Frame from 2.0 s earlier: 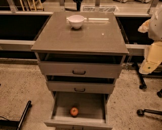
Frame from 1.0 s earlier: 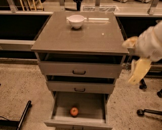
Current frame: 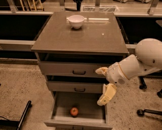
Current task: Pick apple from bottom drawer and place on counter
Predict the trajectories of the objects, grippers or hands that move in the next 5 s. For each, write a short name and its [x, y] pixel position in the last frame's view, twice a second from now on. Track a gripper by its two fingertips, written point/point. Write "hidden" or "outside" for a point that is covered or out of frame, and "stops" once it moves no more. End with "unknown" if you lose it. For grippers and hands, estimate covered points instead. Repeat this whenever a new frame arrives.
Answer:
robot gripper with yellow fingers: [96, 72]/[98, 104] [81, 87]/[83, 120] [74, 93]/[75, 125] [73, 92]/[71, 122] [77, 87]/[71, 115] [79, 84]/[72, 108] [79, 85]/[72, 107] [80, 90]/[73, 111] [80, 90]/[73, 112] [78, 93]/[74, 110] [76, 99]/[74, 111]

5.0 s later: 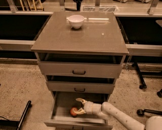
red apple: [74, 111] [74, 111] [74, 111] [74, 111] [74, 111] [74, 111] [74, 111] [74, 111] [74, 110] [79, 107] [87, 103]
robot gripper with yellow fingers: [76, 99]/[74, 111] [79, 96]/[74, 116] [80, 96]/[74, 117] [78, 97]/[73, 117] [75, 99]/[71, 117] [74, 101]/[71, 116] [74, 102]/[71, 117] [73, 104]/[71, 115] [73, 106]/[71, 114] [77, 102]/[75, 111] [85, 97]/[83, 107]

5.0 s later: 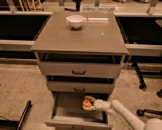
red apple: [87, 103] [86, 104] [87, 103] [87, 102] [86, 103] [85, 100] [86, 84] [85, 79] [85, 67] [86, 55] [88, 52]
robot gripper with yellow fingers: [85, 97]/[83, 107] [84, 98]/[82, 108] [85, 96]/[83, 107] [83, 96]/[82, 109] [81, 96]/[81, 111] [80, 92]/[80, 107] [80, 77]/[81, 92] [80, 72]/[80, 87] [80, 59]/[80, 73] [82, 48]/[81, 61] [83, 44]/[82, 57]

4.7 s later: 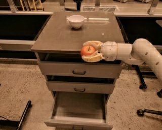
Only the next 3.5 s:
red apple: [88, 52] [88, 51] [90, 47] [93, 42] [92, 41] stops
robot gripper with yellow fingers: [84, 44]/[83, 57] [83, 44]/[82, 56] [86, 40]/[84, 51] [90, 35]/[86, 46] [90, 34]/[86, 43] [92, 33]/[87, 45] [98, 30]/[88, 50] [100, 25]/[92, 49]

